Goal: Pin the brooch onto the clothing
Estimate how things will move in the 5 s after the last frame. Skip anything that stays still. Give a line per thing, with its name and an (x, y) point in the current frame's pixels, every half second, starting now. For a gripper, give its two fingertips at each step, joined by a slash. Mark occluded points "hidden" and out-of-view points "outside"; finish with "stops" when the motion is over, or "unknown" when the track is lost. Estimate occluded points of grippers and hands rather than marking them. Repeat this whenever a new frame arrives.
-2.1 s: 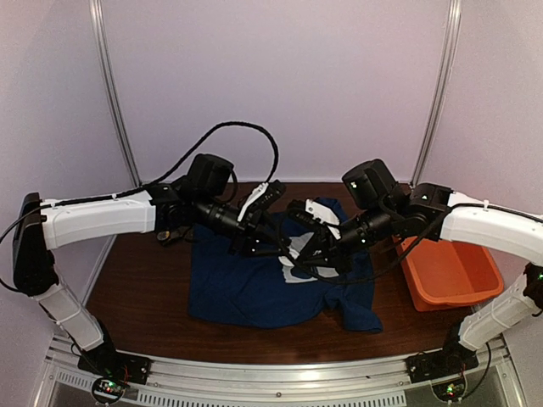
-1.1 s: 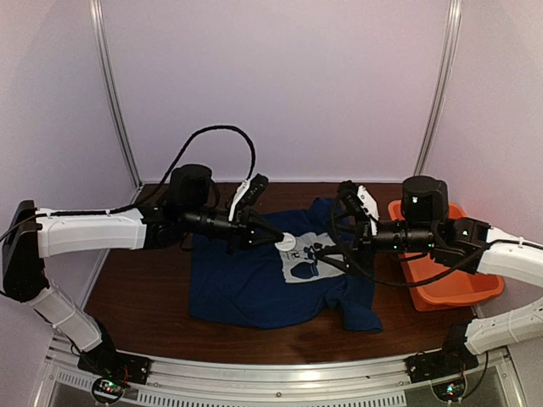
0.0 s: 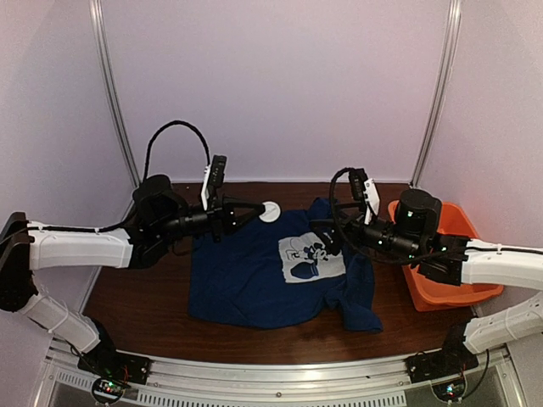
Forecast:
robot's right gripper: (310, 223)/(332, 209) (295, 227)/(314, 209) (284, 221)/(301, 204) (281, 225)/(296, 208) (279, 226)/(292, 209) (277, 226)/(290, 209) (275, 227)/(288, 210) (274, 218)/(285, 203) (271, 215)/(278, 206) (268, 217)/(272, 211) (271, 218)/(271, 218)

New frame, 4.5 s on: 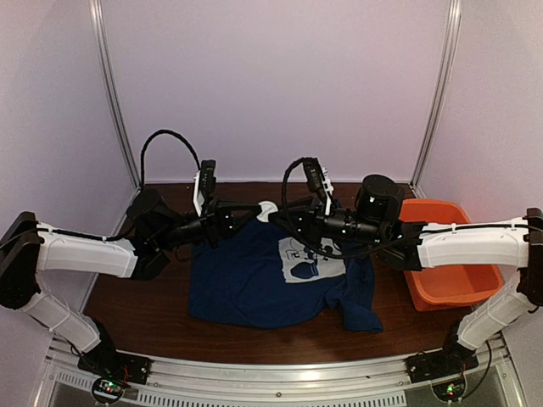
round white brooch: (266, 211) (276, 218) (286, 224) (291, 231) (293, 238) (295, 244) (295, 246) (295, 249) stops
robot's left gripper: (260, 207)/(260, 207) (260, 205)/(261, 211) (260, 201)/(265, 221) (267, 203)/(272, 227) (272, 211)/(278, 235) (280, 219)/(284, 247) (282, 222)/(286, 249) stops
robot's right gripper: (268, 217)/(272, 212) (272, 219)/(272, 219) (290, 228)/(290, 228) (298, 239)/(298, 239) (301, 243)/(301, 243) (300, 244)/(300, 244) (298, 247)/(298, 247) (300, 250)/(300, 250) (299, 249)/(299, 249) (298, 252)/(298, 252) (296, 252)/(296, 252)

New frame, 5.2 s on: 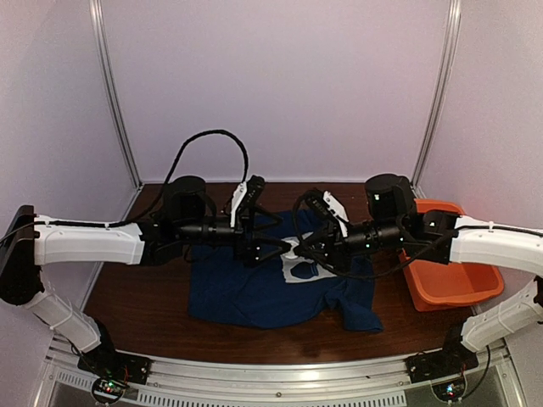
round white brooch: (290, 249) (289, 248) (292, 248) (294, 248) (297, 249) (298, 248) (299, 248) (300, 248) (300, 248) (300, 248) (304, 243)
robot's left gripper: (282, 222)/(290, 248) (285, 224)/(292, 251) (287, 226)/(293, 254) (289, 229)/(294, 253) (290, 234)/(292, 252) (295, 245)/(295, 246) (295, 246)/(295, 246) (295, 245)/(295, 246) (295, 245)/(295, 246) (295, 245)/(295, 246) (293, 233)/(295, 246)
robot's right gripper: (295, 251)/(295, 251) (295, 251)/(295, 251) (294, 254)/(294, 254) (298, 251)/(298, 251) (302, 250)/(302, 250) (304, 250)/(304, 250) (309, 257)/(312, 248) (304, 251)/(306, 246) (305, 250)/(306, 247) (305, 250)/(305, 250) (309, 246)/(309, 246)

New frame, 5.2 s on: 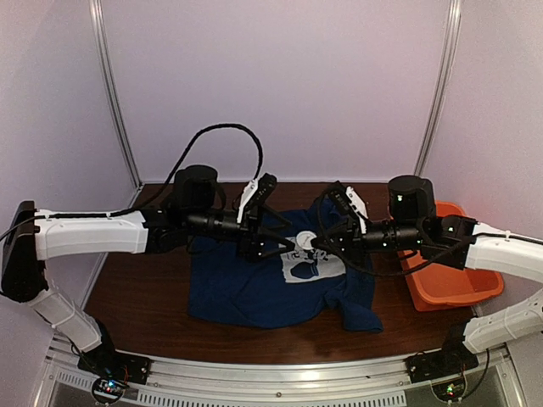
round white brooch: (306, 240) (310, 235) (316, 224) (319, 220) (323, 215) (323, 213) (319, 214) (317, 216) (314, 216) (310, 219) (307, 223)
robot's left gripper: (290, 225)/(293, 247) (284, 215)/(291, 243) (278, 211)/(289, 238) (276, 206)/(287, 233) (275, 204)/(288, 231) (275, 204)/(288, 231) (274, 203)/(288, 229) (275, 206)/(288, 231) (280, 214)/(292, 238) (285, 220)/(294, 242) (287, 217)/(295, 238)
robot's right gripper: (312, 242)/(312, 242) (317, 237)/(317, 237) (322, 228)/(322, 228) (324, 223)/(324, 223) (330, 216)/(330, 216) (326, 219)/(326, 219) (324, 218)/(324, 218) (321, 219)/(321, 219) (318, 220)/(318, 220) (313, 217)/(313, 217) (308, 228)/(308, 228)

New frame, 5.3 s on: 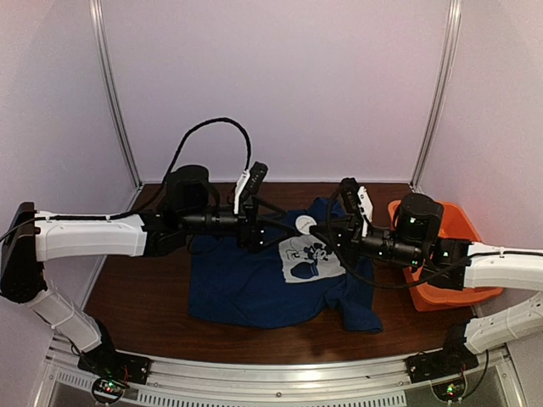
robot's left gripper: (286, 214)/(294, 232) (291, 223)/(296, 235) (294, 222)/(296, 231) (295, 222)/(295, 227) (296, 225)/(296, 230) (296, 226)/(296, 230) (296, 226)/(296, 229) (295, 227)/(295, 228) (294, 223)/(294, 231) (286, 213)/(289, 224) (281, 212)/(289, 225)

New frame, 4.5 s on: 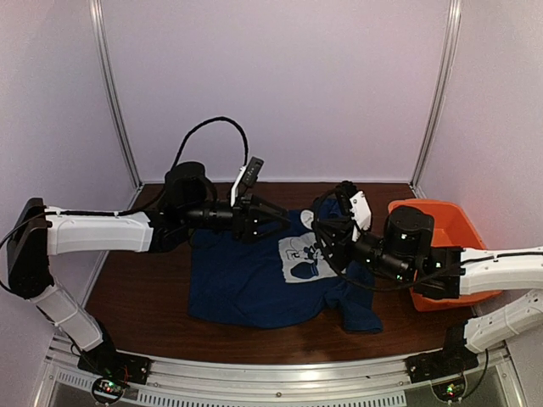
round white brooch: (309, 219) (307, 220) (304, 225) (304, 224) (304, 223) (304, 220) (299, 220) (295, 220) (295, 220) (293, 224) (292, 227)
robot's left gripper: (286, 213)/(289, 224) (281, 212)/(290, 225) (275, 211)/(288, 223) (272, 210)/(287, 221) (271, 210)/(287, 221) (270, 211)/(287, 222) (268, 211)/(289, 225) (265, 211)/(288, 227) (262, 206)/(286, 223) (262, 201)/(285, 219) (266, 205)/(288, 223)
robot's right gripper: (314, 224)/(314, 224) (313, 225)/(313, 225) (309, 229)/(309, 229) (309, 229)/(309, 229) (309, 226)/(309, 226) (310, 225)/(310, 225) (304, 226)/(304, 226) (298, 223)/(298, 223) (302, 223)/(302, 223) (298, 229)/(298, 229) (295, 233)/(295, 233)

